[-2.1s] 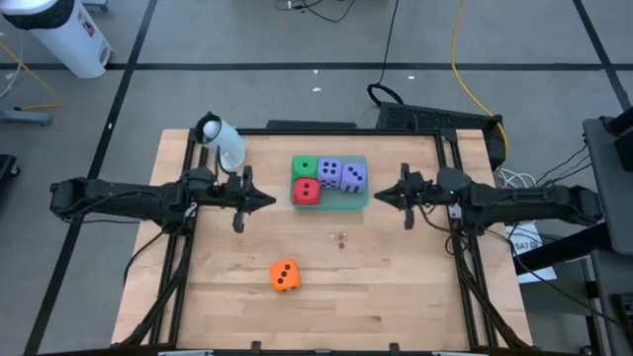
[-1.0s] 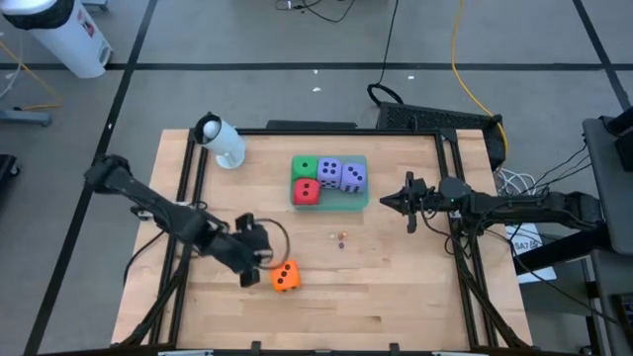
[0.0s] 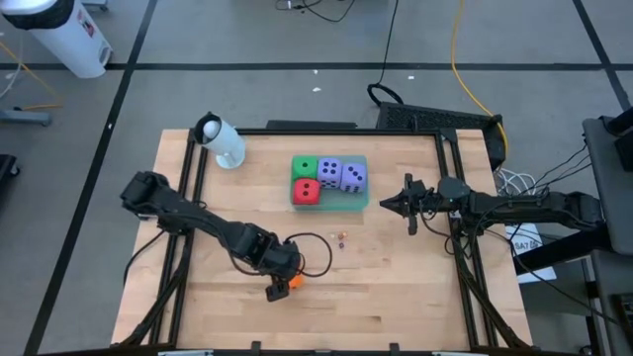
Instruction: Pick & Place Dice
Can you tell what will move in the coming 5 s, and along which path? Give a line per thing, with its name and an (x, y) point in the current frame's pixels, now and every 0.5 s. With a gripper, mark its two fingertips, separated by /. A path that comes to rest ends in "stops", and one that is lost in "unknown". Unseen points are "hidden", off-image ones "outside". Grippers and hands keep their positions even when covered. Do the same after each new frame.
robot's left gripper: (280, 262)/(285, 288) (280, 262)/(286, 287) (279, 256)/(285, 282) (284, 268)/(288, 293) (285, 269)/(290, 294) (286, 268)/(291, 293) (300, 261)/(303, 288) (299, 258)/(302, 277) (293, 240)/(294, 265) (297, 244)/(288, 271) (295, 249)/(284, 275)

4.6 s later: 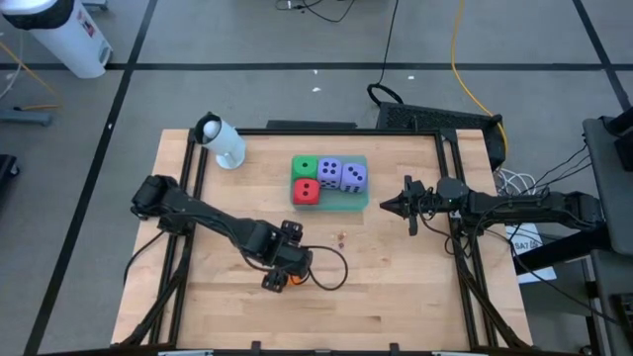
large orange die: (291, 271) (291, 271) (293, 270) (294, 271) (294, 262) (320, 205) (328, 191) stops
robot's left gripper: (297, 245)/(289, 272) (295, 250)/(284, 276) (297, 253)/(285, 278) (296, 263)/(285, 286) (296, 256)/(286, 278) (323, 193)/(322, 220) (335, 180)/(334, 204) (327, 180)/(326, 203) (324, 187)/(322, 209) stops
robot's right gripper: (380, 204)/(380, 204) (380, 204)/(380, 204) (380, 204)/(380, 204) (380, 205)/(380, 205) (380, 205)/(380, 205) (380, 204)/(380, 204) (380, 205)/(380, 205) (380, 205)/(380, 205) (380, 204)/(380, 204) (369, 198)/(369, 198) (353, 200)/(353, 200)

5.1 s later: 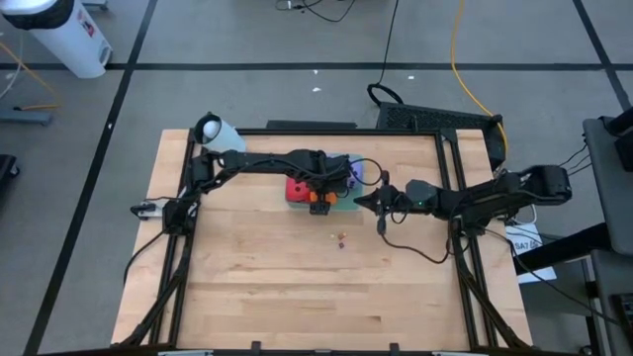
robot's left gripper: (325, 181)/(322, 205) (325, 182)/(322, 205) (328, 180)/(326, 204) (328, 181)/(325, 204) (329, 184)/(326, 207) (329, 184)/(325, 208) (329, 184)/(325, 207) (329, 185)/(325, 208) (328, 187)/(325, 209) (329, 190)/(326, 213) (330, 194)/(327, 215)
robot's right gripper: (353, 200)/(353, 200) (353, 200)/(353, 200) (344, 195)/(344, 195) (332, 192)/(332, 192) (330, 195)/(330, 195) (330, 197)/(330, 197) (331, 199)/(331, 199) stops

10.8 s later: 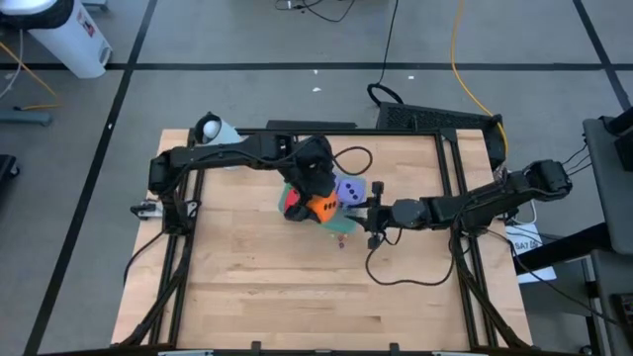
robot's right gripper: (346, 214)/(346, 206) (349, 210)/(350, 204) (349, 209)/(350, 203) (339, 198)/(340, 197) (335, 197)/(335, 197) (328, 202)/(328, 202) (330, 208)/(330, 208) stops

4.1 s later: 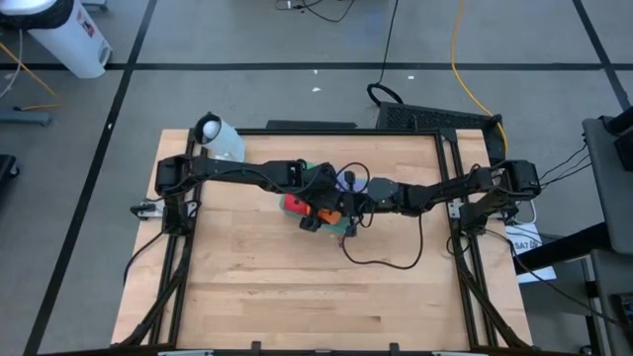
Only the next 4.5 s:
large purple die: (351, 190) (351, 189) (351, 189) (351, 188) (352, 189) (351, 192) (350, 196) (349, 199) stops
robot's left gripper: (338, 197)/(330, 221) (338, 195)/(330, 219) (338, 191)/(331, 216) (336, 186)/(329, 211) (332, 192)/(325, 217) (336, 197)/(328, 221) (340, 205)/(332, 227) (345, 203)/(336, 226) (328, 194)/(319, 217) (315, 203)/(313, 210)
robot's right gripper: (332, 212)/(332, 212) (332, 212)/(332, 212) (332, 212)/(332, 212) (332, 211)/(332, 211) (329, 209)/(329, 209) (331, 210)/(331, 210) (332, 215)/(332, 215) (332, 213)/(332, 213) (332, 214)/(332, 214) (350, 203)/(350, 203)

